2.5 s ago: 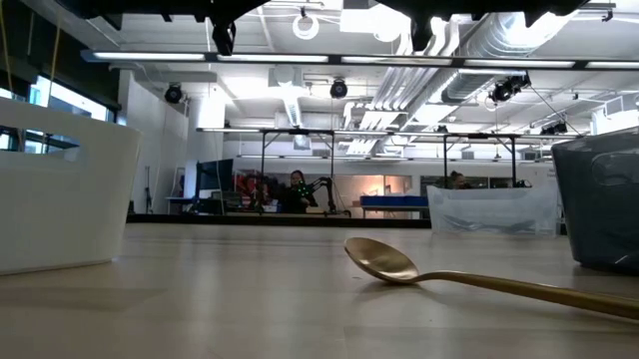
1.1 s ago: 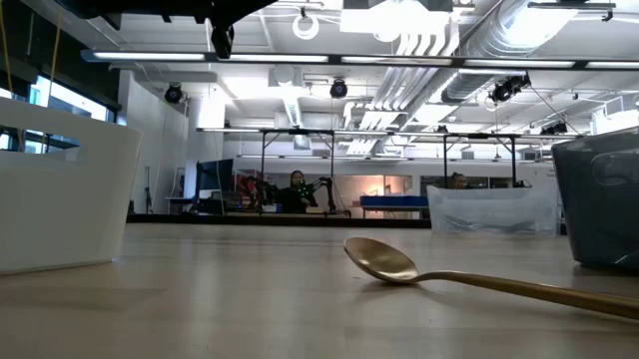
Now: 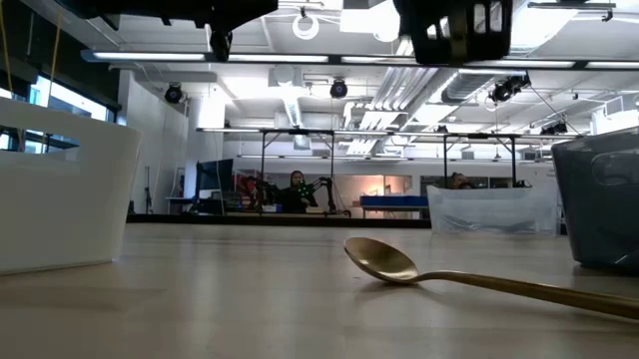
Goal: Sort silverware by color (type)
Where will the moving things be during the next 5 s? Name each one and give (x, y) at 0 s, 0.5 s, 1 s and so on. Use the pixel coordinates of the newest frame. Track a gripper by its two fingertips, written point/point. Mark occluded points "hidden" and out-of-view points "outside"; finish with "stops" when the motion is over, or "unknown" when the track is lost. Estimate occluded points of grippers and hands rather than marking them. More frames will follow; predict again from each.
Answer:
gold spoon: (477, 279) (477, 279) (477, 279) (475, 265) (470, 242) (437, 150) (395, 60) (365, 45) (355, 32) stops
robot's left gripper: (277, 6)/(277, 6) (277, 7)/(277, 7) (276, 17)/(276, 17) (276, 15)/(276, 15) (277, 7)/(277, 7) (277, 9)/(277, 9) (277, 9)/(277, 9) (277, 16)/(277, 16) (288, 2)/(288, 2) (294, 10)/(294, 10) (300, 8)/(300, 8)
robot's right gripper: outside/(408, 38) (459, 226)/(476, 233) (449, 297)/(468, 291) (460, 297)/(462, 297) (432, 270)/(432, 270) (343, 49)/(344, 49) (370, 36)/(370, 36) (355, 26)/(355, 26) (349, 3)/(349, 3) (349, 2)/(349, 2) outside

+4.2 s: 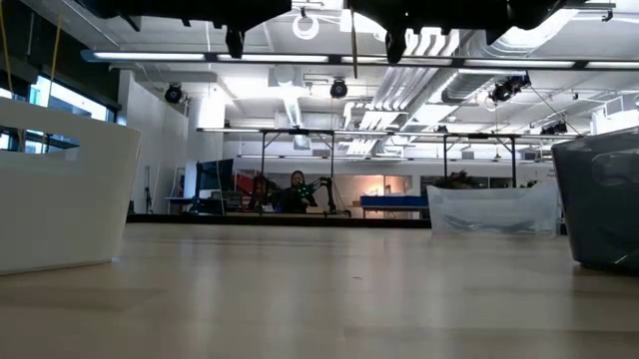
robot's left gripper: (290, 6)/(290, 6) (295, 5)/(295, 5) (300, 9)/(300, 8) (302, 13)/(302, 12) (302, 13)/(302, 13) (302, 13)/(302, 13) (302, 13)/(302, 13) (301, 23)/(302, 13) (342, 42)/(347, 17) (360, 33)/(364, 17) (360, 34)/(360, 33)

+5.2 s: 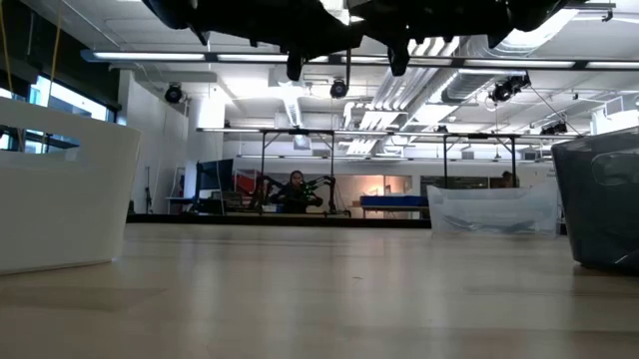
gold spoon: (348, 36) (299, 36) (279, 30) (259, 24) (248, 20) stops
robot's left gripper: (358, 40)/(358, 39) (315, 33)/(315, 32) (262, 6)/(262, 6) (260, 12)/(260, 11) (260, 12)/(260, 11) (260, 12)/(260, 11) (260, 12)/(260, 11) (260, 12)/(260, 11) (260, 12)/(260, 11) (260, 14)/(260, 13) (260, 18)/(259, 17)
robot's right gripper: (350, 14)/(349, 21) (386, 8)/(382, 28) (368, 0)/(366, 19) outside/(363, 17) (371, 29)/(371, 29) (378, 26)/(378, 26) (379, 28)/(379, 28) (380, 42)/(380, 42) stops

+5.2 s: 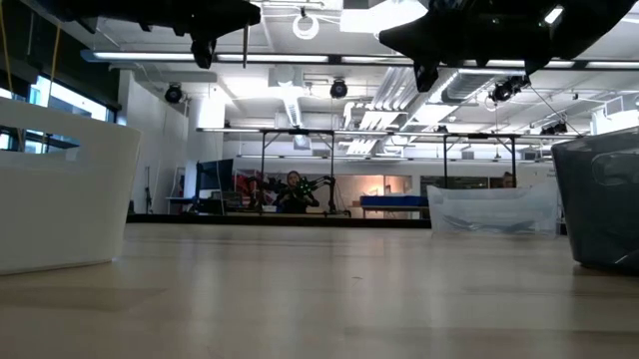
gold spoon: (247, 24) (247, 24) (247, 24) (246, 23) (241, 19) (238, 16) hidden hidden (55, 75) (36, 144) hidden
robot's left gripper: (260, 18)/(259, 17) (260, 18)/(259, 17) (260, 18)/(259, 17) (260, 17)/(259, 17) (258, 12)/(258, 11) outside outside outside outside outside outside

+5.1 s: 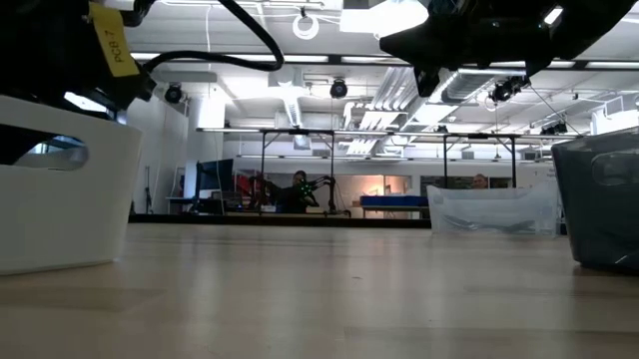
robot's left gripper: outside outside outside outside outside outside outside outside (186, 35)/(186, 35) (184, 39)/(184, 39) (184, 68)/(184, 68)
robot's right gripper: (380, 46)/(380, 46) (380, 46)/(380, 46) (380, 46)/(380, 46) (379, 35)/(379, 35) (380, 17)/(380, 17) (372, 11)/(372, 11) (372, 6)/(372, 6) outside outside outside outside

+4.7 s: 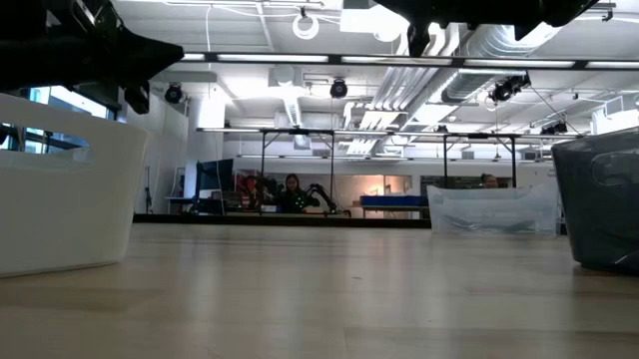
robot's left gripper: (187, 54)/(187, 54) (174, 66)/(174, 65) (169, 88)/(169, 88) stops
robot's right gripper: outside outside outside outside (498, 15)/(498, 15) (506, 69)/(506, 69) (513, 77)/(513, 77) (506, 84)/(506, 84) stops

